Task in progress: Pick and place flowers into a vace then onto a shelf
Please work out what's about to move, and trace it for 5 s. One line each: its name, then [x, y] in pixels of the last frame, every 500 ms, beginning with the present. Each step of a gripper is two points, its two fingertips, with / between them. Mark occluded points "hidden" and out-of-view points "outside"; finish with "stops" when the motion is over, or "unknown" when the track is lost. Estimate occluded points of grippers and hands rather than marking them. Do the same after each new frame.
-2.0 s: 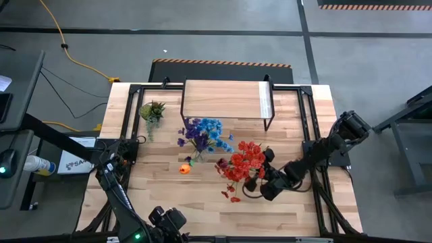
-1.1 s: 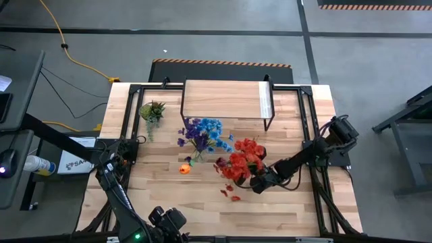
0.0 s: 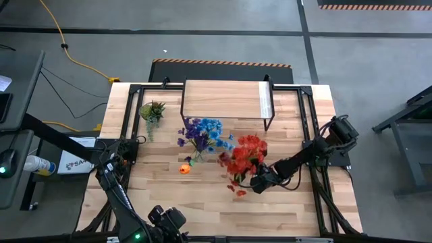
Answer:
glass vase with red flowers: [242, 163] [238, 157] [242, 161] [265, 163] [290, 163] [299, 159] [303, 149] [308, 139] [306, 126] [299, 111] [276, 94]
robot's right gripper: [233, 157]/[239, 151] [234, 157]/[239, 153] [235, 161]/[240, 156] [246, 161]/[251, 155] [266, 160]/[271, 154] [269, 156]/[274, 149] [273, 144]/[278, 138] [276, 132]/[282, 125] [278, 120]/[284, 113] [269, 105]/[276, 99] [255, 96]/[262, 90]

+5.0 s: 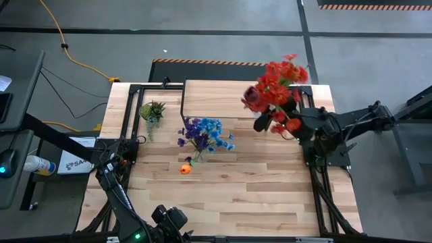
glass vase with red flowers: [275, 92] [267, 78] [264, 77] [262, 78] [263, 77] [262, 76] [256, 78] [254, 80] stops
robot's right gripper: [255, 95]/[261, 90] [251, 84]/[257, 79] [249, 86]/[255, 82] [250, 89]/[256, 86] [252, 85]/[258, 82] [252, 83]/[258, 80] [248, 87]/[254, 84] [247, 87]/[253, 84] [246, 89]/[254, 85] [246, 90]/[255, 86] [244, 92]/[253, 87]

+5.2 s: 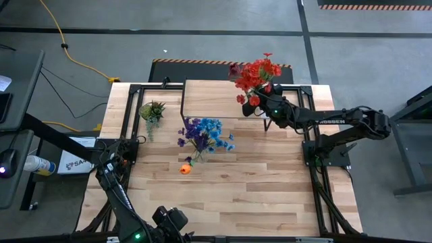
robot's right gripper: [245, 91]/[254, 86] [243, 93]/[252, 87] [243, 94]/[252, 87] [241, 95]/[252, 88] [241, 96]/[253, 87] [241, 98]/[253, 88] [240, 94]/[253, 84] [242, 97]/[254, 87] [248, 99]/[262, 89] [257, 100]/[270, 90] [266, 117]/[277, 105]

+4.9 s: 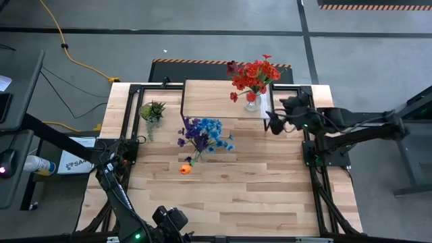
robot's left gripper: [184, 221]/[194, 234] [185, 220]/[195, 233] [187, 221]/[197, 234] [190, 224]/[199, 235] [183, 208]/[193, 218] [183, 193]/[194, 201] [191, 179]/[203, 186] [184, 190]/[196, 198] [192, 194]/[203, 203] [184, 199]/[194, 209] [186, 183]/[196, 192]
robot's right gripper: [266, 110]/[278, 99] [270, 138]/[274, 123] [283, 162]/[278, 143] [306, 185]/[292, 162] [307, 194]/[294, 169] [309, 194]/[295, 169] [313, 198]/[298, 173] [316, 201]/[300, 175] [317, 202]/[301, 176] [317, 202]/[301, 176] [315, 199]/[300, 174]

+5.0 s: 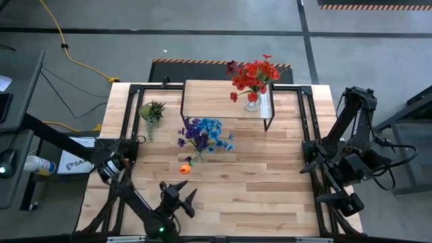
robot's left gripper: [187, 182]/[196, 190] [188, 172]/[199, 179] [187, 170]/[199, 178] [190, 165]/[201, 171] [192, 161]/[203, 167] [195, 159]/[206, 165] [196, 154]/[208, 160] [195, 152]/[207, 157] [196, 147]/[208, 152] [195, 147]/[206, 151] [195, 144]/[207, 149]

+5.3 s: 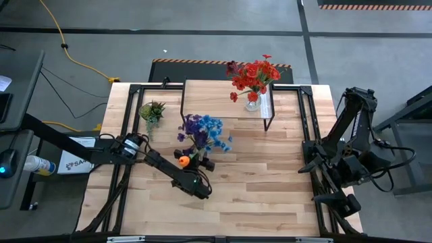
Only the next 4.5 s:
glass vase with blue, purple and orange flowers: [202, 138] [200, 137] [203, 138] [195, 134] [188, 131] [189, 117] [191, 99] [187, 75] [178, 51] [169, 38]
robot's left gripper: [196, 142]/[207, 146] [197, 143]/[205, 146] [196, 144]/[205, 147] [197, 146]/[206, 150] [193, 144]/[202, 149] [195, 132]/[205, 138] [195, 114]/[206, 119] [191, 97]/[203, 100] [177, 77]/[189, 79] [165, 69]/[177, 71]
robot's right gripper: [311, 198]/[297, 173] [311, 198]/[297, 173] [311, 198]/[297, 172] [311, 198]/[297, 173] [311, 198]/[298, 173] [314, 200]/[299, 175] [332, 214]/[313, 188] [344, 221]/[322, 194] [345, 216]/[324, 190] [345, 207]/[325, 181]

